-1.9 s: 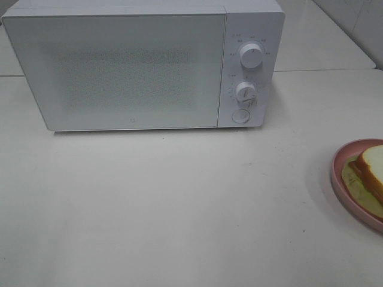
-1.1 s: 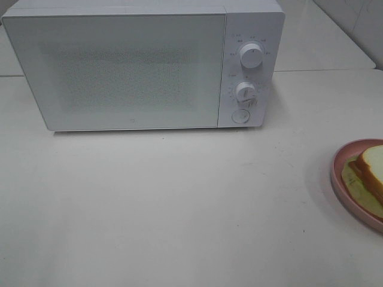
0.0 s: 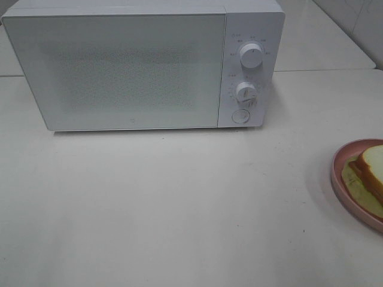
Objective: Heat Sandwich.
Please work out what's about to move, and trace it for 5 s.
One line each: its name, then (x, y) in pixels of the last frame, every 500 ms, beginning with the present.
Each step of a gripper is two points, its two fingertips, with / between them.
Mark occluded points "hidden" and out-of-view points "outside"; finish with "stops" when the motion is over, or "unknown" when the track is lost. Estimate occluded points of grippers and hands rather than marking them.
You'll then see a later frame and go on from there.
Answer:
black robot gripper: outside outside outside (370, 88)/(375, 88) (330, 103)/(335, 103) (303, 118)/(307, 118) (281, 133)/(285, 133) (274, 138)/(277, 140) (277, 137)/(277, 140) (275, 136)/(275, 141) (264, 135)/(264, 139)

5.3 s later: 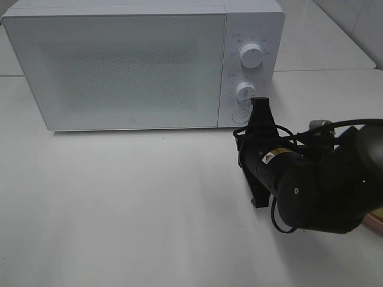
white microwave door: (123, 73) (123, 73) (123, 73) (123, 73) (123, 73) (121, 80) (104, 102) (77, 125) (66, 132) stops
black robot gripper: (251, 133)/(251, 137) (247, 125)/(247, 129) (244, 118)/(244, 122) (243, 115)/(243, 119) (242, 115)/(242, 118) (241, 114)/(241, 118) (241, 113)/(241, 117) (243, 113)/(243, 116) (245, 116)/(245, 120) (250, 130)/(251, 133) (260, 150)/(263, 153)

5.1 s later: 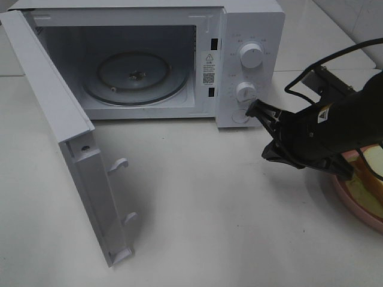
pink plate with sandwich: (381, 184) (381, 184) (381, 184) (381, 184) (381, 184) (381, 184) (381, 184) (381, 184) (382, 183) (382, 181) (382, 174)
black robot gripper: (262, 154)/(265, 157) (271, 176)/(276, 179) (283, 186)/(307, 179) (303, 188)/(343, 176) (322, 190)/(378, 173) (319, 199)/(370, 182) (316, 208)/(363, 191) (327, 209)/(354, 197) (341, 205)/(350, 198) (348, 203)/(355, 196) (352, 198)/(359, 191)

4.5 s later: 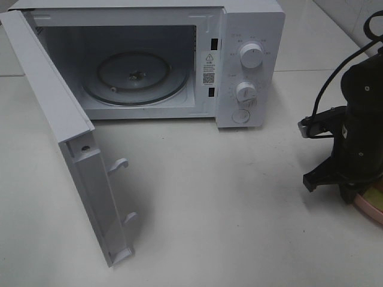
pink plate with sandwich: (382, 181) (382, 174) (382, 168) (382, 164) (378, 161) (367, 159) (351, 156) (323, 151) (288, 143) (265, 131) (243, 127)
black robot gripper: (348, 203)/(355, 196) (352, 198)/(359, 191) (354, 195)/(361, 188) (351, 194)/(358, 187) (348, 193)/(355, 185) (351, 193)/(357, 184) (348, 192)/(352, 183) (334, 189)/(337, 179) (314, 181)/(317, 171) (294, 167)/(297, 157) (279, 161)/(283, 151)

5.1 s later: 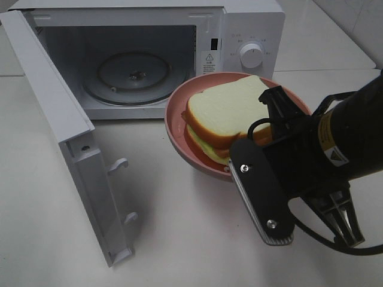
pink plate with sandwich: (238, 127) (232, 133) (224, 137) (211, 135) (190, 122) (170, 116) (158, 115) (149, 108) (139, 103) (133, 97) (125, 83)
black robot gripper: (276, 160)/(280, 151) (276, 164)/(280, 155) (274, 167)/(277, 158) (258, 165)/(261, 155) (230, 152)/(234, 143) (208, 145)/(212, 136) (197, 141)/(200, 132) (185, 133)/(189, 125) (171, 125)/(174, 118) (158, 117)/(161, 110) (144, 103)/(146, 97)

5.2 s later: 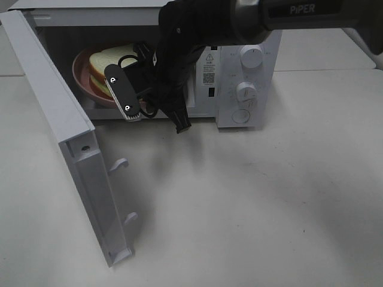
pink plate with sandwich: (121, 77) (135, 77) (143, 78) (141, 78) stops
black robot gripper: (137, 97)/(139, 91) (143, 100)/(144, 94) (147, 102)/(148, 93) (148, 103)/(150, 90) (149, 104)/(152, 86) (161, 106)/(163, 81) (175, 109)/(178, 77) (205, 121)/(211, 89) (237, 138)/(254, 107) (282, 154)/(304, 124) (323, 167)/(347, 135)

